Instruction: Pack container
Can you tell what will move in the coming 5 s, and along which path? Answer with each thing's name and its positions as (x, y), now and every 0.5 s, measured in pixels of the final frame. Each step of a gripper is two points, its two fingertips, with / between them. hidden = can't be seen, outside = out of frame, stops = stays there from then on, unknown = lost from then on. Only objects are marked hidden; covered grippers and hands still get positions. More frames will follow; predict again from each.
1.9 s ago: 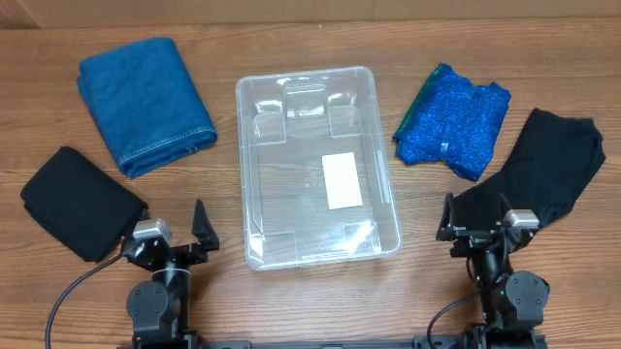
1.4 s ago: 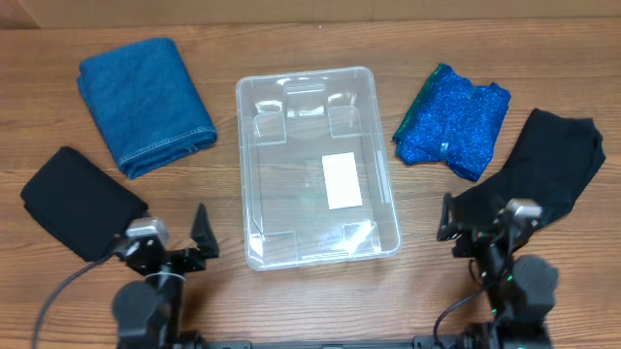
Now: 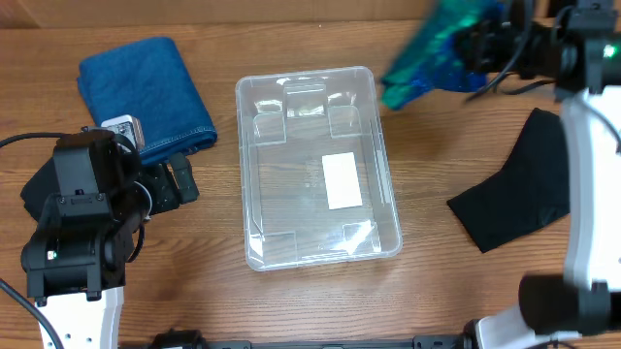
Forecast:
blue sequined garment: (441, 50) (296, 155) (316, 160) stops
folded black cloth: (505, 204) (505, 204) (505, 204) (505, 204) (463, 155) (421, 107) (325, 219) (313, 201) stops
folded black cloth: (553, 161) (553, 161) (553, 161) (553, 161) (553, 161) (553, 161) (553, 161) (553, 161) (553, 161) (553, 161) (468, 169)
robot's right gripper: (465, 44)/(466, 44) (302, 135)/(304, 133) (415, 50)/(478, 51) (550, 184)/(584, 227) (512, 212)/(515, 216) (427, 119)/(429, 118) (336, 228)/(336, 227) (397, 106)/(456, 90) (563, 150)/(597, 183) (563, 168)/(593, 202) (549, 168)/(562, 180)

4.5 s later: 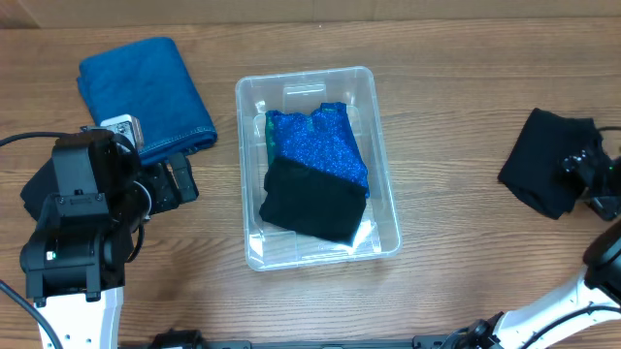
folded black cloth: (553, 161) (468, 169) (383, 177) (323, 196) (306, 222) (313, 216) stops
folded black cloth: (83, 204) (83, 204) (83, 204) (83, 204) (83, 204) (83, 204) (83, 204) (83, 204) (83, 204) (83, 204) (101, 200)
robot's left gripper: (130, 179)/(186, 162) (131, 179)/(187, 162) (133, 179)/(189, 162) (133, 180)/(190, 163) (133, 180)/(190, 163) (133, 180)/(190, 163) (134, 182)/(190, 165) (134, 182)/(190, 165) (82, 212)/(130, 176) (44, 266)/(55, 219) (94, 201)/(96, 196)
robot's right gripper: (563, 168)/(593, 202) (549, 168)/(562, 180) (508, 74)/(509, 74) (325, 237)/(325, 235) (310, 222)/(310, 220) (327, 221)/(335, 188) (405, 127)/(462, 107) (403, 209)/(413, 207) (421, 164)/(471, 160) stops

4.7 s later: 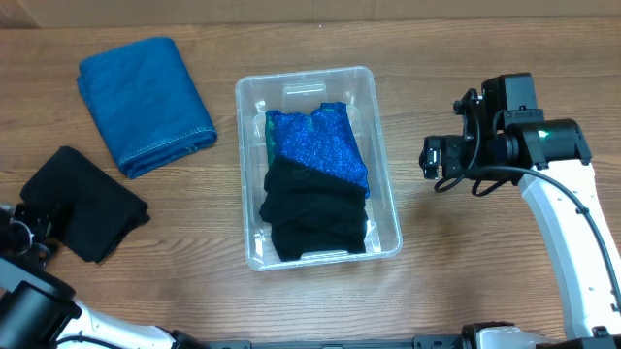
folded black cloth: (83, 204) (113, 197) (234, 141) (299, 183) (316, 193) (316, 204) stops
robot's left gripper: (57, 244)/(69, 202) (96, 199)/(97, 197) (221, 139)/(224, 139) (307, 191)/(309, 193) (312, 185)/(314, 189) (317, 209)/(318, 212) (316, 205)/(323, 220) (294, 160)/(295, 160) (306, 200)/(306, 200) (146, 119)/(204, 109) (87, 142)/(117, 113)

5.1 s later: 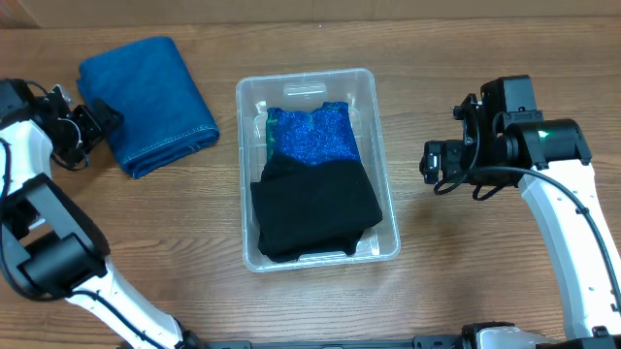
folded blue jeans: (147, 105) (138, 98) (122, 80) (298, 120) (330, 135) (332, 140) (329, 147) (314, 159) (313, 165) stops
robot's left gripper: (92, 142)/(120, 114) (126, 121)/(132, 111) (103, 62)/(105, 61) (294, 106)/(296, 106) (328, 113)/(330, 113) (325, 120)/(328, 120) (320, 126)/(347, 125) (263, 94)/(298, 99) (285, 183)/(285, 183) (239, 140)/(290, 153) (148, 134)/(204, 116)
robot's right gripper: (425, 172)/(475, 169) (425, 173)/(475, 170) (425, 174)/(475, 171) (427, 173)/(477, 173) (427, 175)/(478, 174) (427, 175)/(478, 174) (427, 175)/(478, 174) (427, 174)/(478, 174) (427, 173)/(477, 172) (427, 148)/(478, 146) (449, 116)/(505, 115)

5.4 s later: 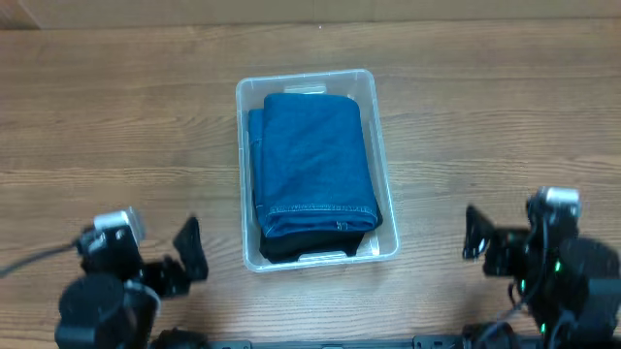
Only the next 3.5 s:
robot's left gripper: (132, 226)/(192, 214) (136, 270)/(195, 258) (136, 270)/(195, 258) (136, 271)/(194, 258) (135, 270)/(194, 257) (147, 204)/(203, 200) (157, 207)/(210, 203) (157, 207)/(210, 203)
robot's right gripper: (471, 209)/(533, 210) (469, 236)/(529, 237) (459, 196)/(516, 193) (445, 199)/(496, 197) stops

